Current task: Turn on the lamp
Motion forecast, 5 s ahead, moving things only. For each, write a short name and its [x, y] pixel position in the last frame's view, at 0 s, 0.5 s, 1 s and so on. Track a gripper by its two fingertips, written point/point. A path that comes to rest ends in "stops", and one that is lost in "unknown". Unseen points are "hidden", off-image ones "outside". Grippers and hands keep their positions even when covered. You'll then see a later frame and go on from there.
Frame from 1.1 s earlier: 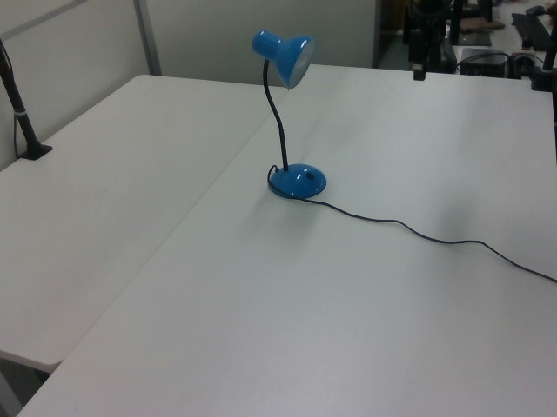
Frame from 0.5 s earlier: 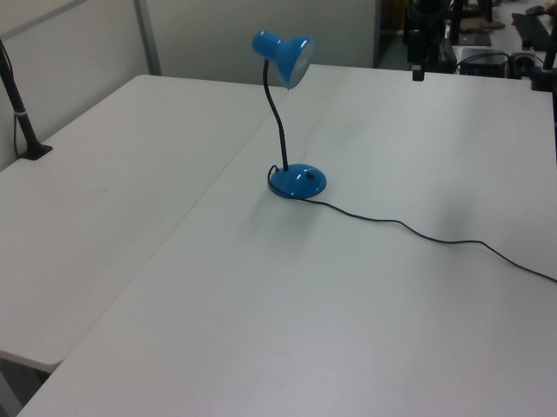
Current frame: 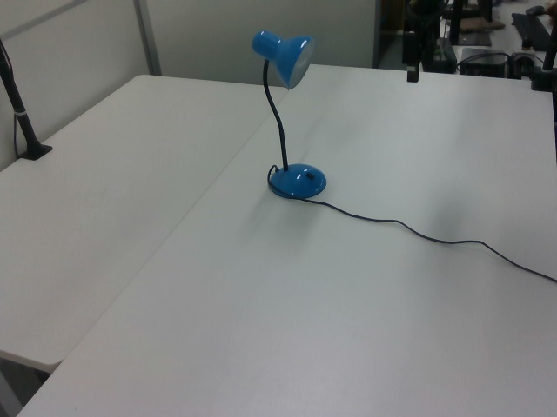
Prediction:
robot gripper: [412, 82]/[413, 80] [371, 110]/[373, 108] [329, 143]/[331, 141] [312, 166]/[313, 165] [305, 178]/[307, 176] [302, 175]/[304, 173] [302, 170]/[304, 168] [305, 170]/[307, 168] [307, 175]/[309, 174] [305, 175]/[307, 174] [327, 165]/[328, 163]

